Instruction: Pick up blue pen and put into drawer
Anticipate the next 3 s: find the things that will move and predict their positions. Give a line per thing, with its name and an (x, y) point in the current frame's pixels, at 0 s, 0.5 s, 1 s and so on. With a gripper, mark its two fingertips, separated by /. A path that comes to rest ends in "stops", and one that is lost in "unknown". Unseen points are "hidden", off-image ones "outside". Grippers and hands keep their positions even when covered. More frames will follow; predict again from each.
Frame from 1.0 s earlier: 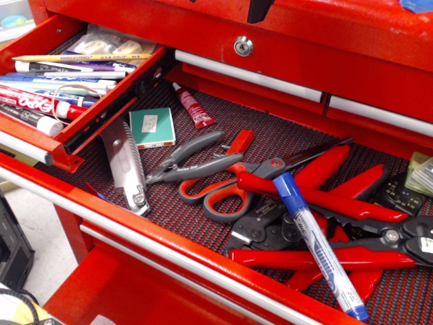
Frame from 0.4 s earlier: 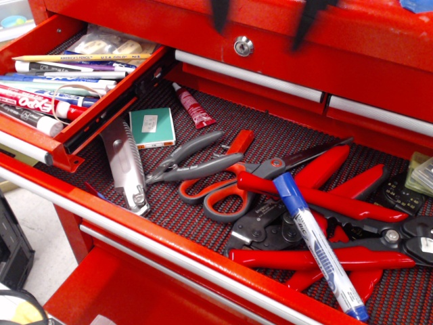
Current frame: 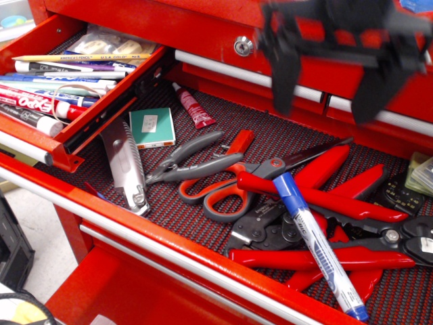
blue and white marker pen: (321, 246) (321, 249) (343, 261) (356, 264) (291, 210) (178, 110) (66, 10)
black robot gripper: (282, 113)/(361, 123) (299, 201)/(370, 201) (312, 257)/(375, 249) (329, 255)/(360, 248) (274, 201)/(297, 193) (179, 106)/(182, 97) (84, 12)/(68, 1)

